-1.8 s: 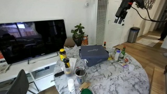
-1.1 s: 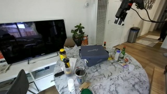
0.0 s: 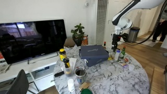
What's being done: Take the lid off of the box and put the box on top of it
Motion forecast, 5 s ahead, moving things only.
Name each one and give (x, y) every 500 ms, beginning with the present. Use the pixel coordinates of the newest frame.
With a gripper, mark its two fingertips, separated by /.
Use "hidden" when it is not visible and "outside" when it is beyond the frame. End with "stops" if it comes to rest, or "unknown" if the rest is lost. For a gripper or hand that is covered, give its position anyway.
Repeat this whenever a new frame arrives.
blue shoebox lid: (94, 51) (94, 51) (94, 51) (94, 51) (93, 51) (93, 51) (93, 50) (93, 47) (96, 43) (100, 42) (105, 43)
gripper: (114, 52)/(113, 50) (113, 52)/(112, 49) (112, 54)/(109, 51) (110, 56)/(108, 52) (107, 57)/(105, 51) (106, 56)/(105, 50) (106, 53)/(105, 50) (105, 50)/(106, 48) (110, 43)/(110, 41) (114, 38)/(113, 36) (120, 37)/(118, 36)

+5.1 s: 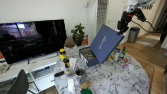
blue shoebox lid: (106, 43) (107, 44) (111, 50) (114, 51) (116, 53) (119, 53) (126, 54) (123, 61) (116, 64) (112, 67) (111, 77)
gripper: (120, 37)/(119, 36) (121, 37)/(119, 36) (127, 40)/(125, 41) (133, 45)/(131, 47) (133, 50)/(132, 53) (134, 50)/(133, 52) (145, 48)/(143, 51) (139, 57)/(137, 60) (126, 63)/(123, 65) (118, 63)/(112, 68) (114, 62)/(106, 67)

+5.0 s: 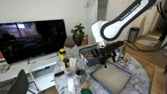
blue shoebox with contents: (94, 55) (94, 55) (94, 55) (94, 55) (94, 55) (94, 55) (93, 56) (94, 55) (95, 56) (98, 56) (97, 59)
gripper: (114, 62)/(106, 67) (113, 59)/(105, 64) (106, 57)/(98, 59) (102, 57)/(94, 55) (100, 59)/(94, 56) (99, 60)/(97, 58) (98, 59)/(98, 59) (100, 57)/(100, 57) (103, 56)/(103, 56) (107, 56)/(107, 56) (107, 59)/(107, 59)

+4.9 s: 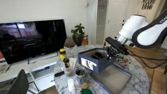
blue shoebox with contents: (97, 59) (97, 59) (101, 61) (101, 64) (104, 65) (105, 67) (110, 72) (113, 75) (114, 77) stops
gripper: (108, 59)/(108, 59) (107, 60)/(107, 60) (110, 61)/(109, 61) (114, 66)/(113, 66) (118, 71)/(118, 71) (120, 75)/(120, 75) (123, 80)/(123, 80) (128, 87)/(127, 87) (130, 89)/(127, 86) (133, 88)/(124, 80) (140, 88)/(127, 78)

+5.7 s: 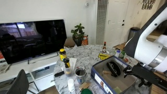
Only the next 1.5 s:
gripper: (138, 86)/(125, 78) (144, 79)/(130, 75) (141, 68)/(129, 68) (136, 65)/(124, 65)

